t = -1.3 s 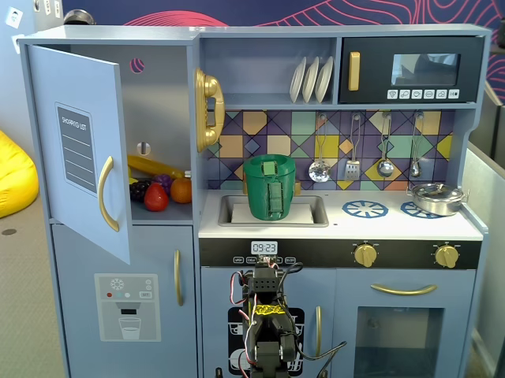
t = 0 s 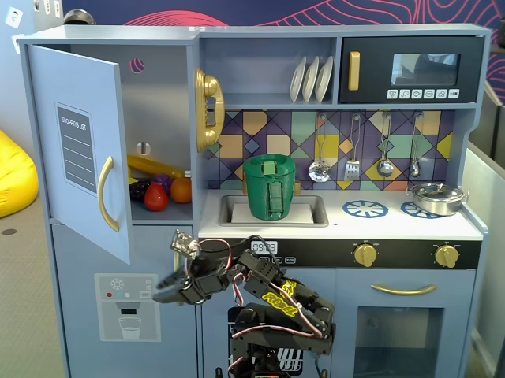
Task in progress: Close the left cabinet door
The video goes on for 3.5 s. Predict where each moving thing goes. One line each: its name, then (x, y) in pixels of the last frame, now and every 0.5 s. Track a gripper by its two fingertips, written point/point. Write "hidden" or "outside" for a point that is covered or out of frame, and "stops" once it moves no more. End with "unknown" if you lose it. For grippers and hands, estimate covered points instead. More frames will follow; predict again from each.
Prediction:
blue cabinet door with shopping list: (82, 148) (82, 148) (82, 148) (97, 142) (112, 135) stops
black robot gripper: (156, 287)/(152, 298) (102, 280)/(101, 295) (69, 260)/(68, 275) (103, 227)/(99, 239) (155, 207)/(148, 214) (218, 245)/(211, 248) (268, 276)/(262, 276) (269, 275)/(263, 275)

